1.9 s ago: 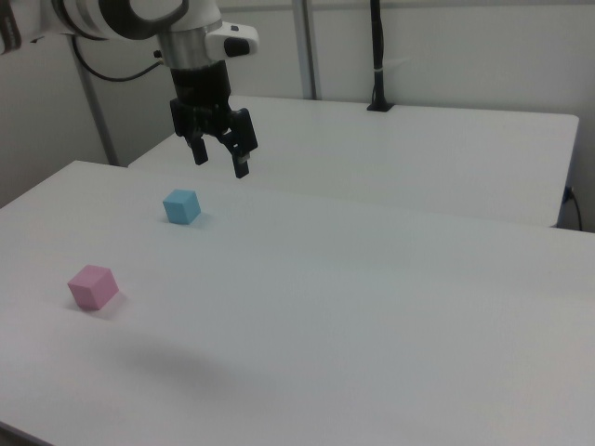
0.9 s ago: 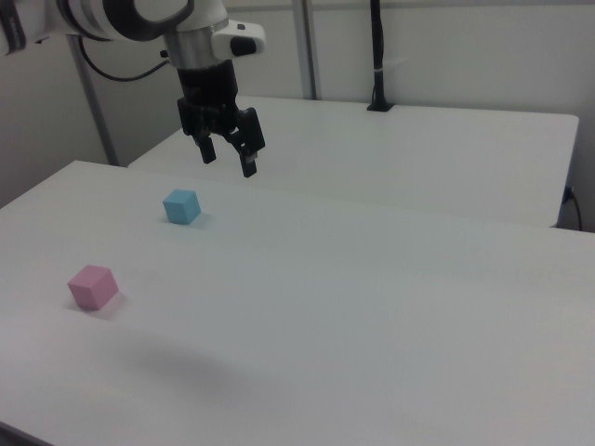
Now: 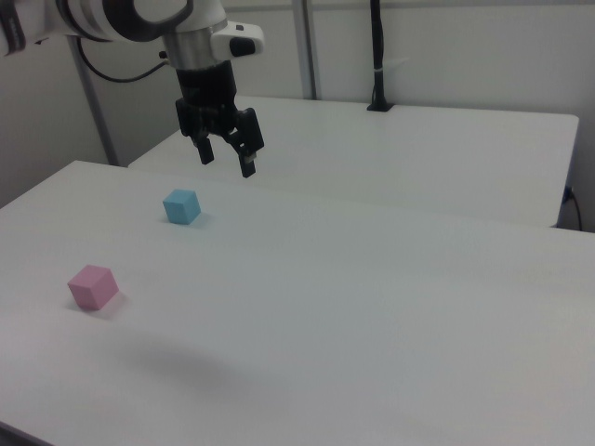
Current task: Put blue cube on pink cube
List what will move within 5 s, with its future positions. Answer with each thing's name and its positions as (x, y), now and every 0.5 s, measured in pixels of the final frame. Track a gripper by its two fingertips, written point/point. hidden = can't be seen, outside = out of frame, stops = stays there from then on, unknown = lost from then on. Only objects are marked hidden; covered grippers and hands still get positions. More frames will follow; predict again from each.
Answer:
gripper: (249, 175)/(211, 164) (246, 176)/(207, 166) (206, 175)/(165, 168) (153, 151)/(117, 145) (161, 143)/(128, 135) (188, 165)/(158, 159) (193, 196)/(165, 192) (182, 192)/(155, 187) (198, 199)/(171, 194) (191, 197)/(164, 193) (191, 202)/(165, 198)

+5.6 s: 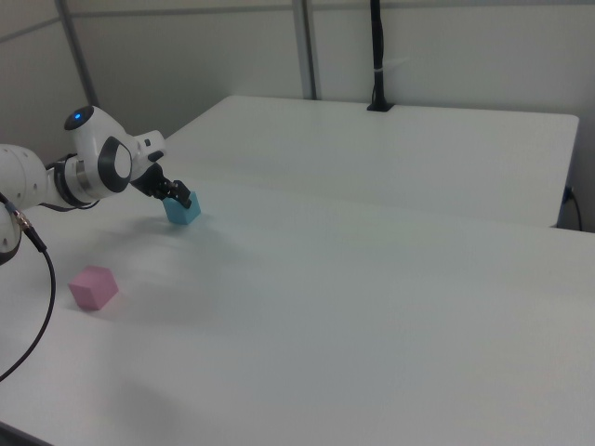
blue cube: (182, 207) (169, 195) (155, 183) (141, 172) (102, 201) (79, 228) (80, 249) (81, 266) stops
gripper: (189, 205)/(170, 203) (185, 200)/(168, 197) (172, 153)/(155, 150) (149, 168)/(131, 164) (111, 191)/(91, 187) (78, 227)/(59, 223) (79, 246)/(61, 241) (88, 264)/(71, 261) (90, 269)/(68, 263) (91, 257)/(66, 248) (98, 202)/(75, 188)

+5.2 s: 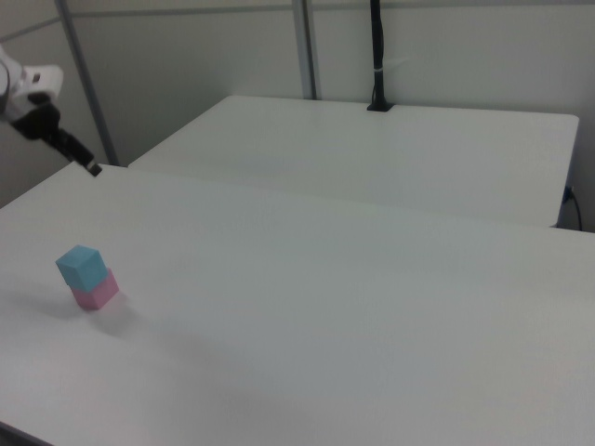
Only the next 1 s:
gripper: (98, 173)/(76, 159) (147, 167)/(114, 163) (201, 169)/(162, 167)

